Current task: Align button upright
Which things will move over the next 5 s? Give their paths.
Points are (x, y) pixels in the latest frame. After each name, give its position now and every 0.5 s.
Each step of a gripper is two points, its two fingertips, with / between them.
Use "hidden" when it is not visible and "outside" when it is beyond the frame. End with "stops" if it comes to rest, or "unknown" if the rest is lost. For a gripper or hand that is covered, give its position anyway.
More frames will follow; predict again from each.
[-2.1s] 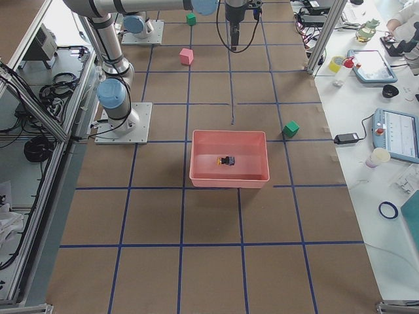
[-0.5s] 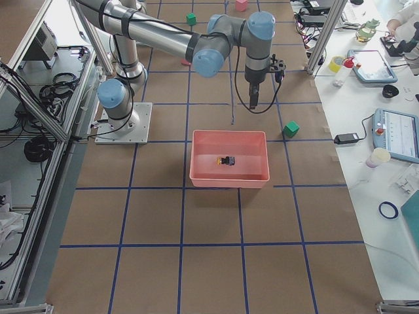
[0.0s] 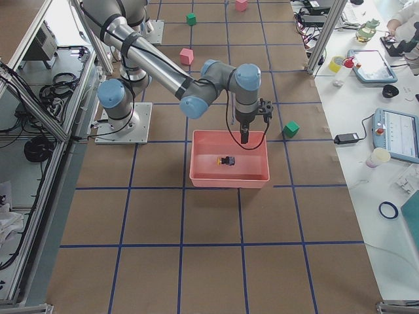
black push button with yellow cap: (227, 161) (227, 161) (227, 161) (227, 161) (227, 161) (227, 161) (226, 161) (226, 161) (225, 161) (229, 157) (234, 151)
robot's right gripper: (244, 127)/(244, 144) (239, 144)/(240, 161) (240, 147)/(241, 165) (239, 149)/(240, 166) (235, 152)/(236, 169) (233, 152)/(234, 169) (229, 151)/(230, 168) (229, 152)/(230, 168) (228, 156)/(228, 166) (229, 157)/(229, 165) (236, 149)/(237, 157)

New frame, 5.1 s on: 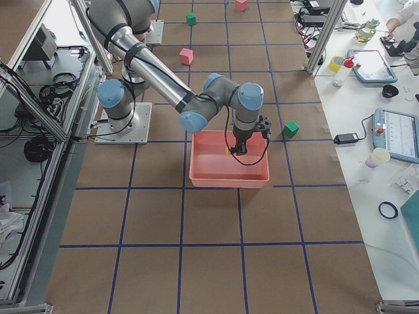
black push button with yellow cap: (234, 150) (239, 120) (244, 89) (240, 68) (233, 63) (229, 64) (226, 65) (224, 67) stops
robot's right gripper: (238, 147)/(239, 155) (253, 106)/(255, 113) (252, 80)/(253, 86) (243, 65)/(243, 71) (232, 60)/(233, 64) (229, 62)/(230, 67) (227, 64)/(227, 69) (226, 64)/(226, 69) (227, 59)/(227, 68) (232, 49)/(233, 60) (229, 45)/(230, 58)

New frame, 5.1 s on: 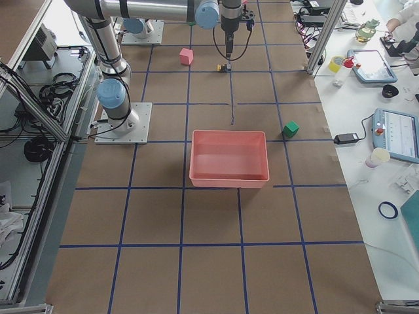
black push button with yellow cap: (224, 68) (224, 68) (224, 68) (224, 68) (224, 68) (224, 68) (224, 68) (225, 67) (225, 66) (227, 63) (230, 56)
robot's left gripper: outside outside/(231, 6) (223, 18)/(224, 27) (217, 38)/(217, 47) (216, 50)/(215, 60) (219, 58)/(219, 68) (221, 63)/(222, 72) (221, 65)/(221, 73) (222, 67)/(222, 71) (228, 62)/(228, 66) (233, 49)/(235, 53)

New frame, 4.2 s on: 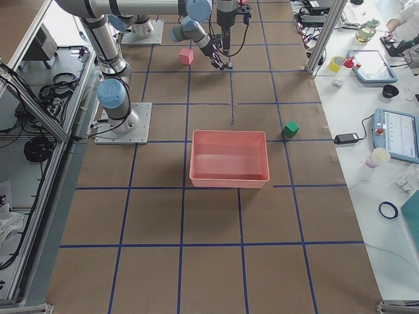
black push button with yellow cap: (226, 66) (229, 59) (232, 53) (233, 50) (232, 57) (231, 61) (231, 64) stops
robot's left gripper: (223, 65)/(223, 70) (232, 56)/(232, 60) (233, 44)/(235, 47) (227, 50)/(232, 51) (229, 57)/(235, 58) (229, 61)/(235, 63) (228, 64)/(235, 65) (227, 54)/(242, 55) (231, 29)/(245, 30) outside/(232, 4) outside

